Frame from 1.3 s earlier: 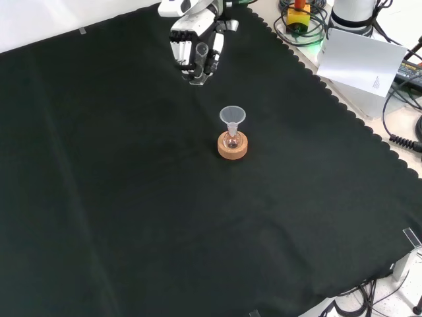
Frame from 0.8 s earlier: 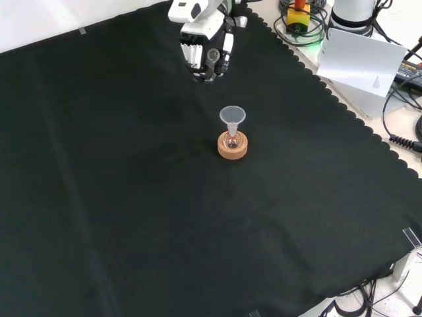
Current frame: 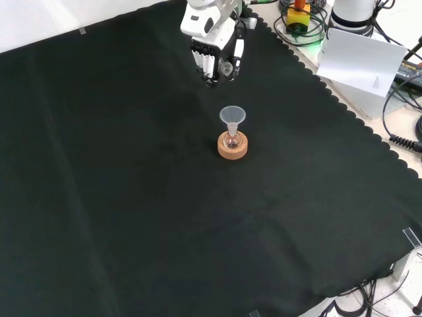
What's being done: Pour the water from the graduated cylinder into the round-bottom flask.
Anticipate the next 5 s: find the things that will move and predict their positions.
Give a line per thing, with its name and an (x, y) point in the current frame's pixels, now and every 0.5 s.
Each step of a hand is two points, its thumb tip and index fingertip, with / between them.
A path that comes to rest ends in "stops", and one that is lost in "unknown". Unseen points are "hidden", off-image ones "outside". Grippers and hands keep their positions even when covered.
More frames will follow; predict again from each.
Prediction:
clear graduated cylinder: (220, 71) (224, 72) (229, 76) (228, 77) (229, 78) (231, 82) (231, 83) (230, 83) (229, 84) stops
white five-fingered robot hand: (231, 77)/(214, 79) (235, 78)/(218, 82) (240, 79)/(223, 88) (240, 80)/(223, 89) (240, 81)/(223, 91) (241, 82)/(225, 93) (240, 83)/(225, 94) (239, 83)/(223, 94) stops

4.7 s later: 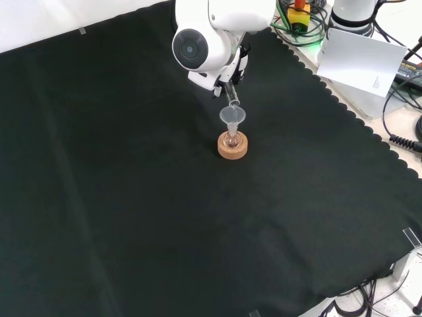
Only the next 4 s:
clear graduated cylinder: (228, 86) (228, 87) (229, 88) (229, 88) (229, 87) (229, 85) (227, 83) (224, 77) (223, 73)
white five-fingered robot hand: (236, 82)/(221, 94) (235, 82)/(220, 94) (237, 83)/(222, 95) (237, 83)/(222, 95) (237, 82)/(221, 94) (237, 82)/(221, 94) (236, 81)/(220, 92) (235, 77)/(217, 88) (235, 76)/(217, 84)

